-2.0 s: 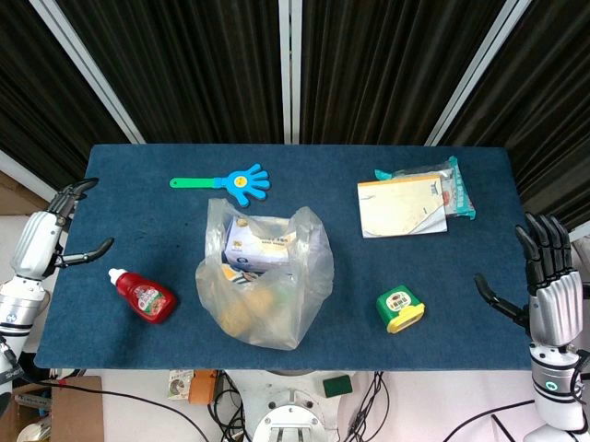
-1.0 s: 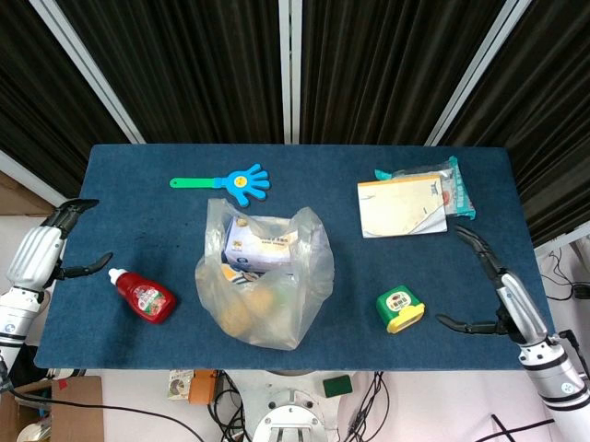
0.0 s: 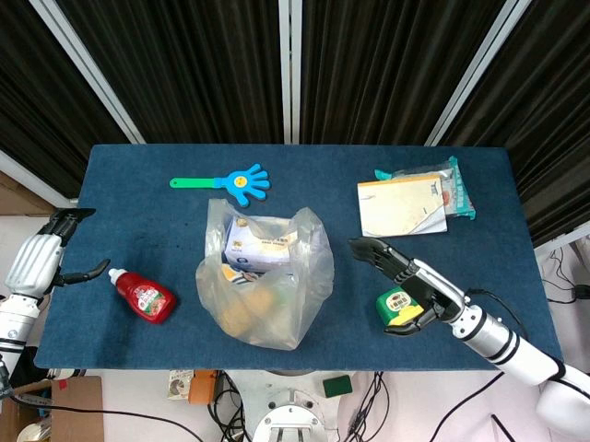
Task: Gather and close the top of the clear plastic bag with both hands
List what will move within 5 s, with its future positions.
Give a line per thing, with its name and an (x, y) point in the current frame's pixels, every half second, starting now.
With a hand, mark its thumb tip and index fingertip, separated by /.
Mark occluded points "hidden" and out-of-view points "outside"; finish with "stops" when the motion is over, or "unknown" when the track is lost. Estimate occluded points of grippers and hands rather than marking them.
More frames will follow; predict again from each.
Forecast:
left robot hand: (109, 261)/(95, 211) (105, 261)/(90, 211) (102, 260)/(87, 210) (101, 259)/(86, 209) (100, 259)/(86, 210) (83, 250)/(64, 202) (41, 233)/(39, 202) (51, 230)/(24, 171) (148, 235)/(134, 164) (209, 242)/(209, 164) (230, 239)/(235, 155)
right robot hand: (386, 330)/(353, 250) (355, 323)/(322, 249) (322, 326)/(285, 252) (308, 328)/(269, 255) (309, 325)/(262, 252) (332, 314)/(281, 245) (357, 310)/(305, 247) (363, 316)/(311, 253) (363, 315)/(314, 253) (361, 313)/(312, 252) (360, 310)/(312, 250)

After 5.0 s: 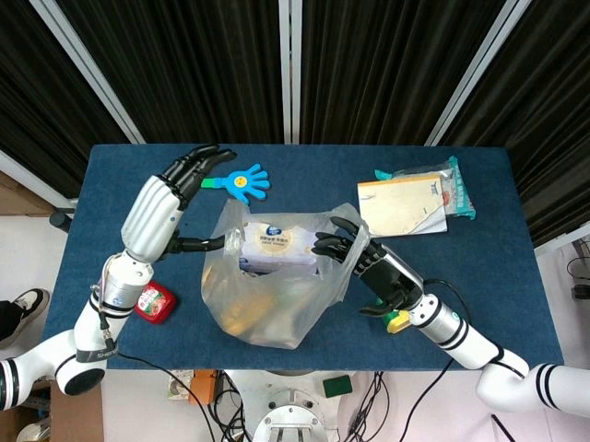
left robot hand: (230, 239)/(235, 155) (240, 240)/(245, 151) (242, 238)/(248, 152) (248, 245)/(264, 158) (263, 242)/(277, 151) (260, 238)/(271, 141) (260, 238)/(269, 140) (265, 240)/(277, 142) (271, 242)/(287, 144) (275, 234)/(288, 134) (285, 232)/(299, 134)
right robot hand: (360, 310)/(312, 250) (359, 309)/(310, 249) (349, 307)/(303, 249) (343, 305)/(298, 248) (334, 301)/(292, 248) (317, 307)/(275, 254) (307, 320)/(267, 259) (293, 314)/(257, 249) (279, 313)/(239, 248) (264, 320)/(220, 248) (254, 314)/(213, 244)

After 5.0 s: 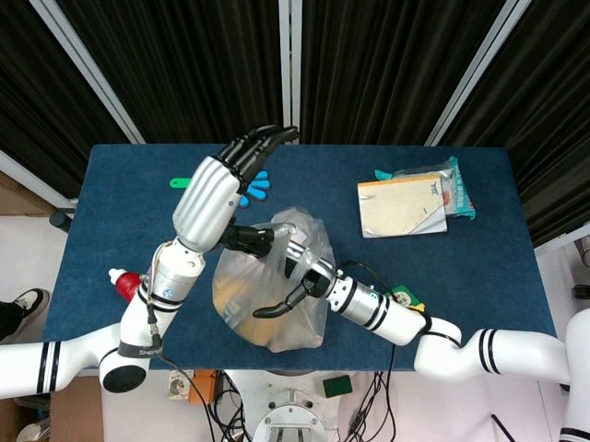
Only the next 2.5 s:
clear plastic bag with groceries: (273, 282) (272, 278) (271, 275) (273, 280) (282, 293) (291, 300)
left robot hand: (285, 232)/(299, 134) (280, 215)/(288, 116) (258, 200)/(262, 100) (242, 197)/(245, 104) (216, 194)/(214, 111) (190, 180)/(176, 95)
right robot hand: (254, 314)/(213, 244) (242, 316)/(199, 250) (247, 312)/(203, 249) (254, 312)/(207, 249) (253, 306)/(205, 238) (243, 294)/(196, 223)

